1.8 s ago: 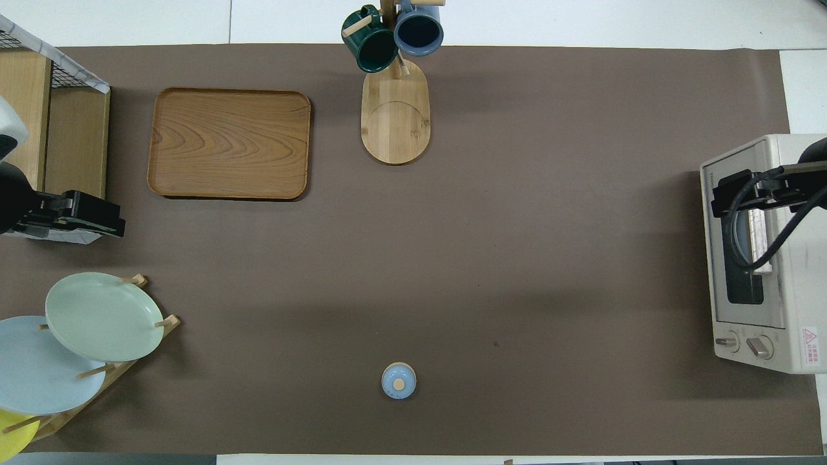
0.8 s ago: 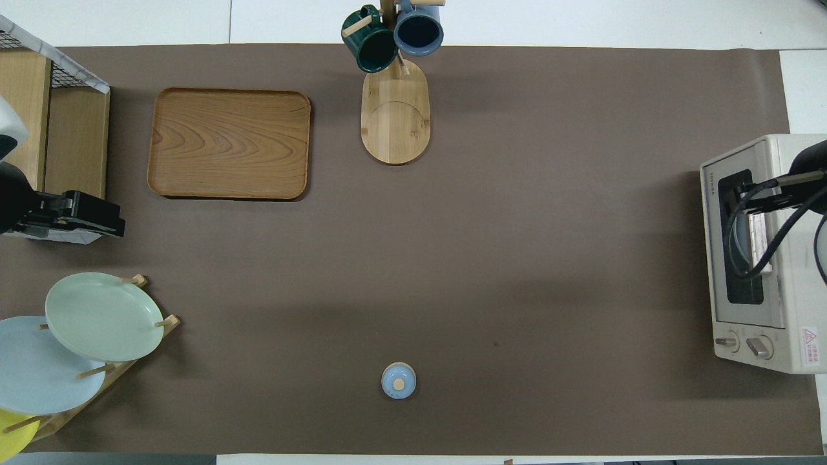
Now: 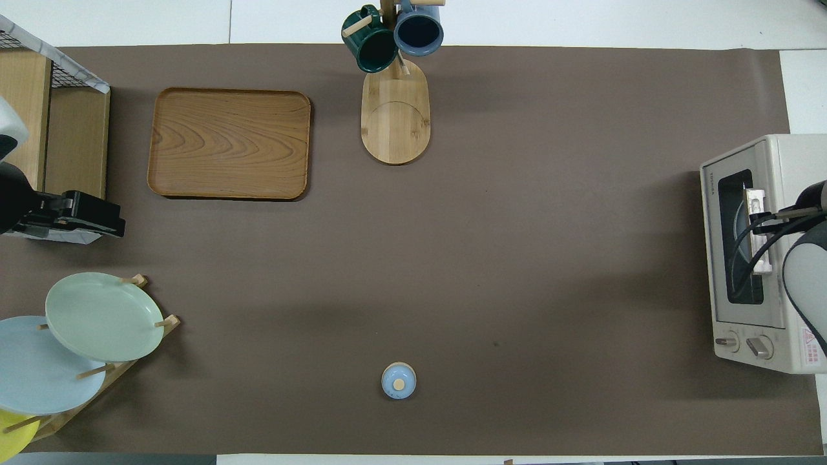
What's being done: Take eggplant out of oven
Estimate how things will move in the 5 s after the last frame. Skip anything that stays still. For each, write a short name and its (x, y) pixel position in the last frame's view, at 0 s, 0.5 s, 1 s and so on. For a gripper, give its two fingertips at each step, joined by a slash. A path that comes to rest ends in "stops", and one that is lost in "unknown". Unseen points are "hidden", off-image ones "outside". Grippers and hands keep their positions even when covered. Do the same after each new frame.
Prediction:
toaster oven door: (743, 238) (741, 238) (713, 238) (680, 241) (671, 243) stops
light blue plate: hidden hidden hidden hidden hidden hidden (721, 226) (721, 226) (719, 226) (691, 224) (595, 235)
dark purple eggplant: hidden hidden hidden hidden hidden hidden (730, 220) (730, 220) (728, 220) (699, 216) (607, 227)
robot's right gripper: (766, 227)/(765, 228) (761, 236)/(760, 236) (707, 238)/(707, 238) (634, 236)/(634, 236) (620, 239)/(620, 239) (644, 231)/(628, 232) (671, 231)/(648, 235) (679, 239)/(657, 244) (678, 240)/(659, 245) (672, 243)/(670, 244) (553, 249)/(552, 250)

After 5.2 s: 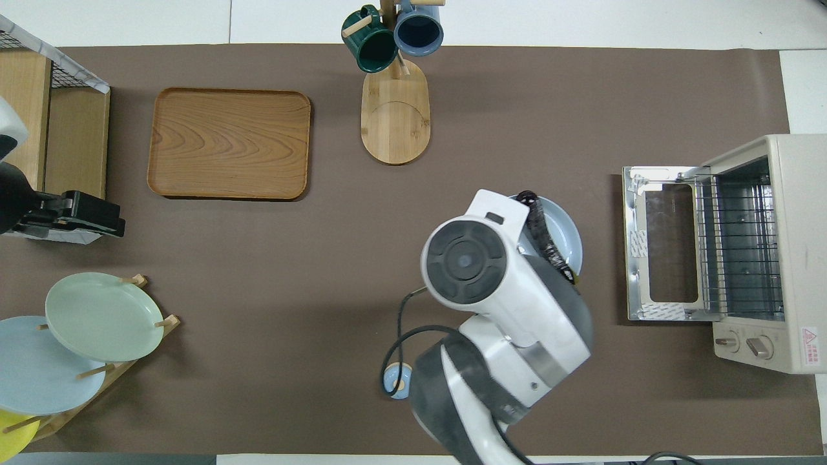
toaster oven door: (671, 243) (671, 243) (671, 243) (671, 243) (671, 243) (671, 243) (671, 243) (672, 242) (694, 238) (720, 237) (738, 237)
light blue plate: (531, 245) (437, 250) (414, 251) stops
dark purple eggplant: (547, 238) (453, 244) (430, 245) hidden (428, 248) stops
robot's left gripper: (115, 226)/(43, 227) (115, 226)/(43, 227) (115, 226)/(43, 227) (115, 226)/(43, 227) (115, 226)/(43, 227) (115, 226)/(43, 227) (119, 229)/(47, 230) (126, 234)/(54, 234) (223, 254)/(158, 254) (331, 288)/(270, 284) (419, 280)/(368, 288)
robot's right gripper: (482, 269)/(481, 269) (391, 268)/(390, 268) (370, 265)/(367, 266) (422, 238)/(403, 243) (564, 244)/(563, 244) (604, 245)/(603, 245) (613, 245)/(613, 245) (620, 244)/(619, 244) (672, 224)/(671, 224) (722, 228)/(722, 228) (762, 243)/(761, 243)

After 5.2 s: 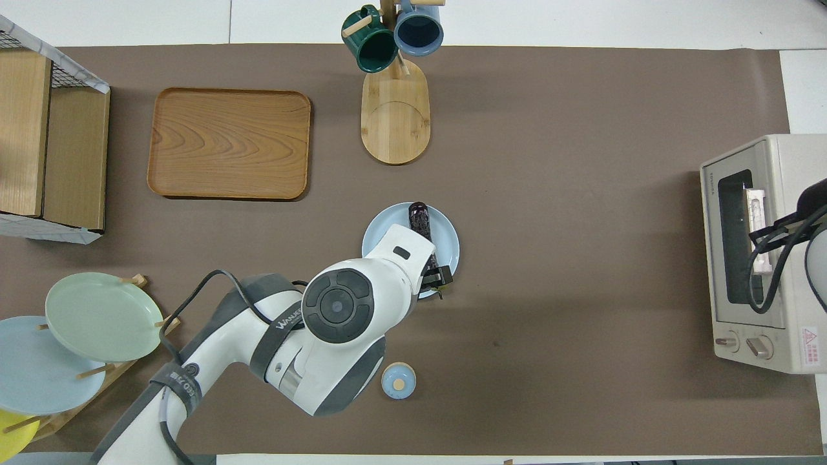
dark purple eggplant: (428, 248) (428, 248) (428, 248) (427, 248) (416, 243) (369, 218) (275, 170) (231, 152) stops
robot's left gripper: (434, 273)/(387, 286) (454, 256)/(411, 271) (442, 242)/(403, 251) (438, 246)/(406, 253) (429, 248)/(416, 251) (377, 210)/(363, 215) (272, 164)/(259, 169) (234, 154)/(221, 156) (235, 150)/(211, 154) (231, 145)/(188, 152) (182, 158)/(131, 167)
robot's right gripper: (761, 241)/(759, 242) (773, 229)/(727, 240) (764, 216)/(702, 230) (786, 206)/(721, 218) (790, 205)/(723, 212) (790, 197)/(722, 203) stops

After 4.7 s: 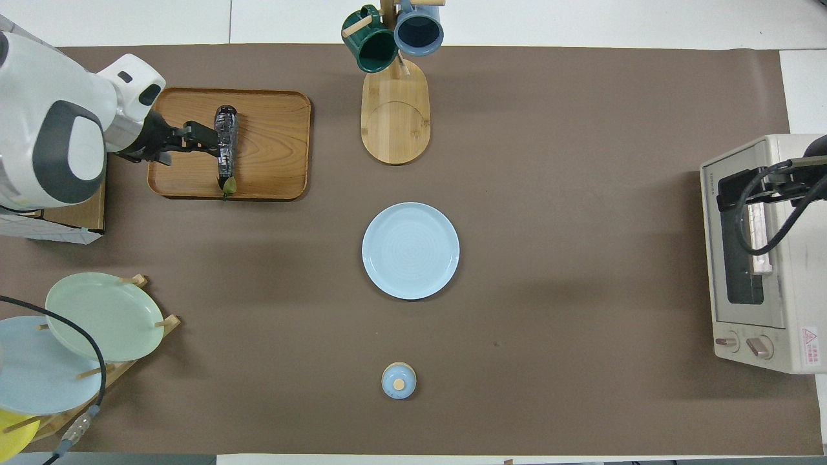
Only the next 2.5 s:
robot's left gripper: (211, 149)/(166, 158) (165, 165)/(110, 175) (118, 211)/(52, 218) (111, 232)/(42, 237) (103, 223)/(32, 226) (103, 222)/(32, 226)

